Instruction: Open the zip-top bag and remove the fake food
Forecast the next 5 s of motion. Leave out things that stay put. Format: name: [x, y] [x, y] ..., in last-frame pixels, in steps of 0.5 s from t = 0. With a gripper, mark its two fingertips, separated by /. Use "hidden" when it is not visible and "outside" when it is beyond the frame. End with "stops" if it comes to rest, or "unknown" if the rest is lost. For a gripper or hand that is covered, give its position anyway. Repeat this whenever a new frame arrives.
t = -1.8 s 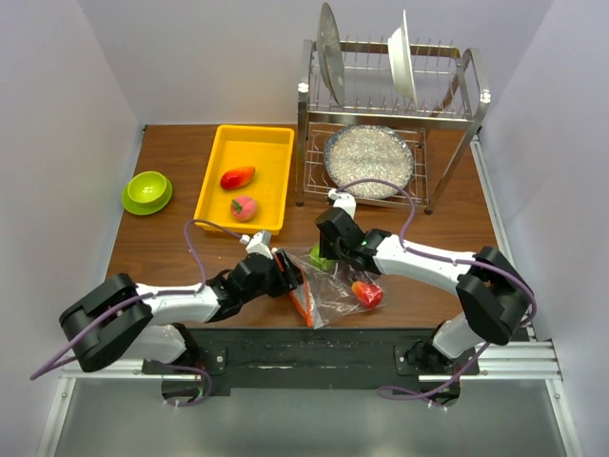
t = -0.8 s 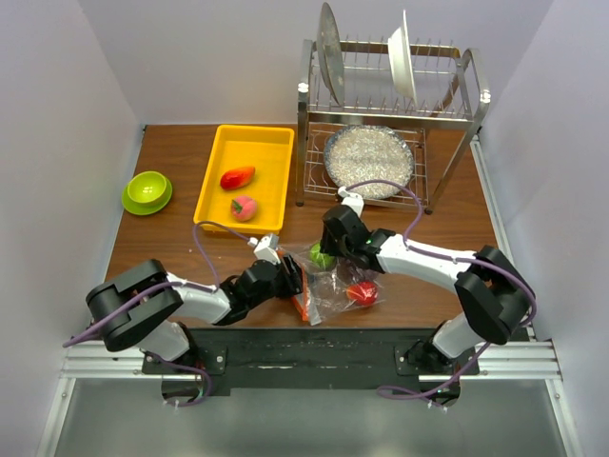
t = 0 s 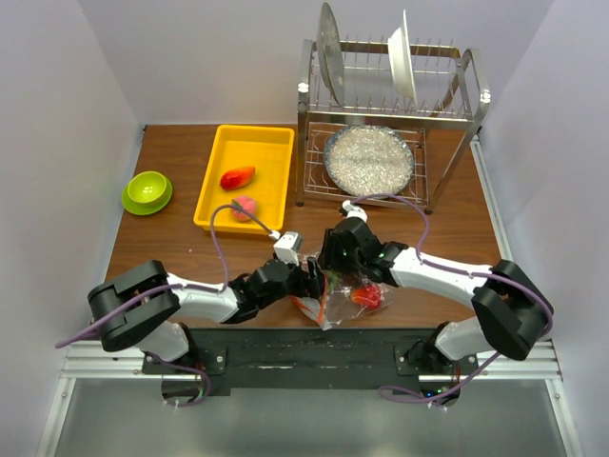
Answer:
green fake fruit: [329, 276] [324, 277] [315, 290] [301, 291] [282, 276] [266, 202] [262, 187] [264, 194] stops
robot's left gripper: [309, 274]/[331, 279] [312, 276]/[336, 283] [308, 275]/[329, 280] [299, 277]/[319, 282] [278, 270]/[299, 272] [254, 187]/[275, 183] [249, 179]/[273, 175] [240, 189]/[259, 184] [268, 272]/[276, 272] [301, 288]/[306, 289] [317, 290]/[321, 291]
robot's right gripper: [318, 261]/[333, 261] [331, 269]/[336, 269] [335, 272]/[338, 273] [336, 271]/[339, 272] [336, 271]/[339, 271] [339, 270]/[343, 270] [340, 267]/[352, 267] [349, 266]/[370, 266] [369, 278]/[388, 281] [372, 284]/[391, 287] [373, 285]/[383, 287]

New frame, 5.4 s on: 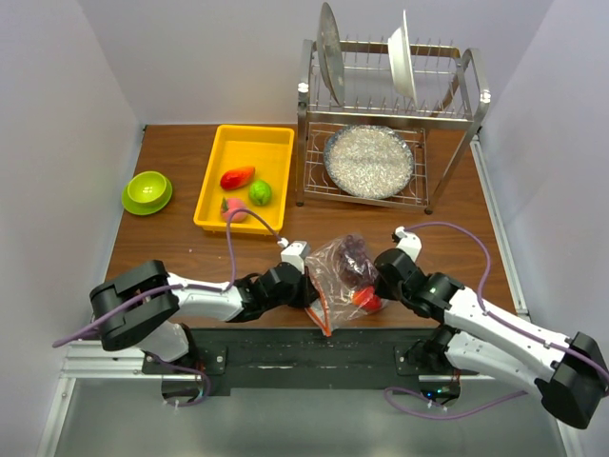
round red fake fruit: [367, 298] [365, 288] [363, 286] [364, 293] [365, 297] [364, 295] [359, 291] [358, 292] [360, 303] [360, 304] [355, 299]
robot's left gripper: [319, 294]/[319, 294] [314, 297]/[314, 297] [313, 297]/[313, 297] [320, 296]/[326, 299] [334, 305]/[334, 305] [329, 308]/[329, 308] [319, 308]/[319, 308] [322, 295]/[333, 303] [335, 297]/[335, 297] [331, 299]/[331, 299] [328, 302]/[332, 304]
robot's right gripper: [376, 283]/[376, 283] [379, 270]/[379, 270] [381, 263]/[381, 263] [370, 276]/[374, 276] [368, 279]/[387, 281] [373, 288]/[373, 288] [370, 273]/[370, 273] [363, 274]/[365, 274] [373, 289]/[386, 290] [365, 292]/[378, 292] [365, 298]/[369, 298]

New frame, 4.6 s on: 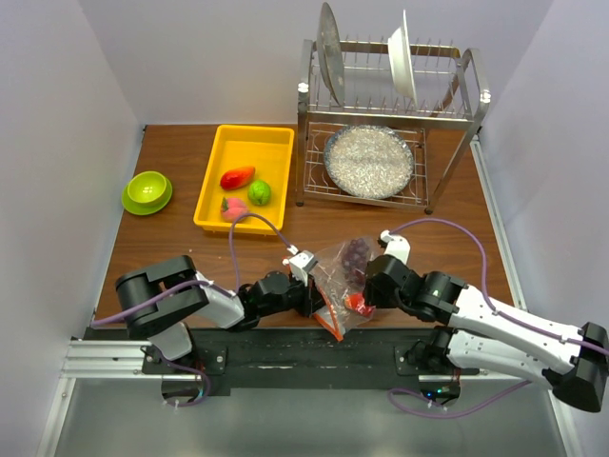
clear zip-top bag with orange zipper: [343, 286] [341, 283] [342, 283] [343, 283] [344, 284] [340, 282] [339, 282] [344, 284] [351, 280] [354, 276] [356, 275]
round red fake fruit: [360, 304] [354, 298] [347, 290] [347, 291] [347, 292] [343, 289] [340, 288] [343, 288] [349, 284] [350, 279] [342, 277]
robot's left gripper: [331, 300]/[331, 300] [328, 302]/[333, 305] [324, 296]/[335, 306] [321, 293]/[331, 298] [321, 298]/[334, 300] [317, 297]/[332, 296] [309, 293]/[325, 292] [311, 286]/[328, 286] [322, 278]/[340, 283] [334, 271]/[351, 284] [332, 271]/[352, 277]
robot's right gripper: [364, 293]/[375, 293] [363, 297]/[366, 297] [356, 301]/[359, 302] [353, 284]/[360, 285] [349, 287]/[362, 288] [342, 286]/[351, 287] [347, 289]/[352, 291] [358, 302]/[361, 303] [361, 295]/[363, 296] [362, 286]/[363, 286] [351, 294]/[352, 294]

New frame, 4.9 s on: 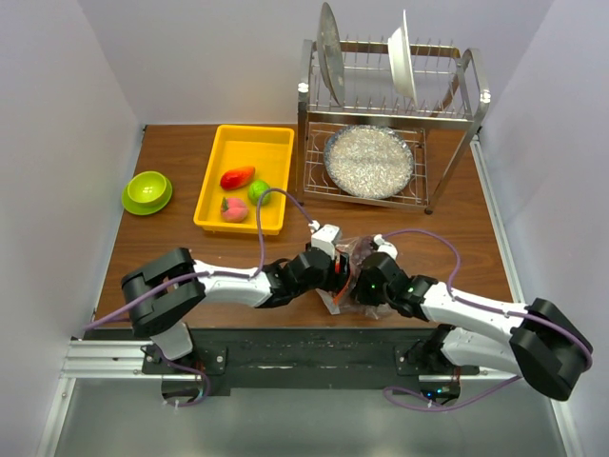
clear zip-top bag with orange zipper: [357, 275] [353, 276] [355, 276] [356, 275] [354, 277] [348, 281] [345, 287] stops
round red fake fruit: [343, 277] [336, 279] [337, 280] [338, 278] hidden hidden hidden [318, 286] hidden hidden [291, 306]
robot's left gripper: [333, 270]/[353, 278] [321, 277]/[343, 275] [328, 276]/[348, 271] [331, 276]/[351, 271] [320, 277]/[340, 275] [309, 277]/[329, 280] [310, 285]/[330, 291] [307, 285]/[330, 292] [307, 284]/[326, 290] [307, 286]/[324, 292] [288, 299]/[305, 304]
robot's right gripper: [352, 294]/[352, 294] [351, 293]/[351, 293] [352, 295]/[352, 295] [352, 294]/[352, 294] [362, 296]/[362, 296] stops

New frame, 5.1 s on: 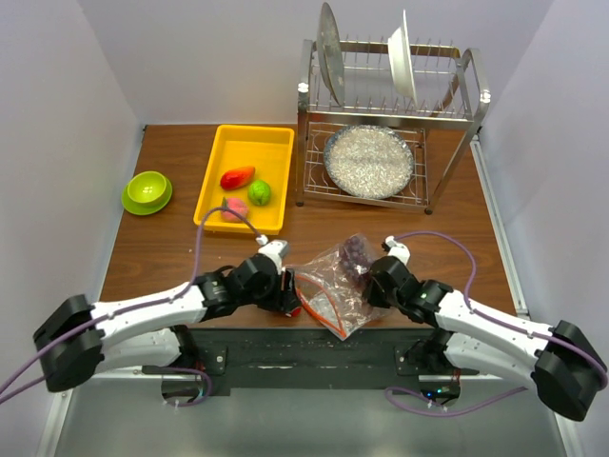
round red fake fruit: [291, 306] [269, 239] [263, 172] [269, 175] [265, 173] stops
purple fake grapes: [355, 261] [355, 261] [355, 261] [355, 261] [355, 261] [355, 261] [357, 261] hidden [358, 276] [357, 278] [336, 275]
robot's left gripper: [282, 298]/[299, 303] [255, 236]/[274, 234] [254, 168]/[271, 165] [246, 167]/[270, 163] [266, 253]/[269, 253] [302, 287]/[303, 287] [316, 286]/[317, 286] [317, 285]/[319, 285] [322, 285]/[322, 285] [314, 291]/[314, 291] [314, 292]/[314, 292]
robot's right gripper: [364, 293]/[365, 294] [362, 289]/[364, 290] [357, 284]/[363, 285] [346, 281]/[365, 280] [319, 299]/[338, 288] [324, 293]/[330, 290] [312, 286]/[312, 286] [315, 281]/[326, 276] [368, 269]/[394, 271] [372, 266]/[373, 267] [370, 249]/[370, 249]

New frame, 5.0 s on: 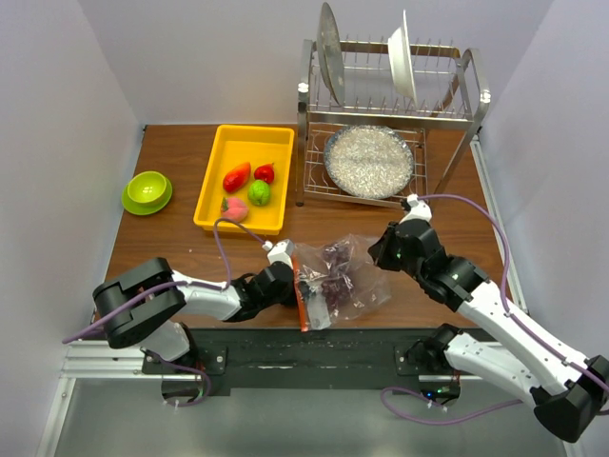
purple fake grapes: [336, 275] [339, 277] [341, 278] [341, 279] [339, 280] [339, 279] [336, 279] [330, 280] [323, 281] [324, 276] [326, 270]
robot's left gripper: [314, 292]/[314, 292] [320, 295]/[324, 295] [330, 305]/[331, 305] [333, 311]/[335, 311] [332, 312]/[335, 312] [335, 308]/[336, 308] [327, 307]/[327, 307] [312, 308]/[312, 308] [304, 293]/[304, 293] [311, 288]/[311, 288] [310, 267]/[310, 267]
robot's right gripper: [371, 249]/[371, 249] [375, 266]/[393, 269] [370, 270]/[378, 270] [356, 299]/[359, 299] [346, 307]/[348, 307] [344, 306]/[345, 306] [350, 296]/[364, 296] [360, 296]/[372, 297] [362, 295]/[372, 296] [357, 295]/[367, 296] [355, 295]/[363, 295]

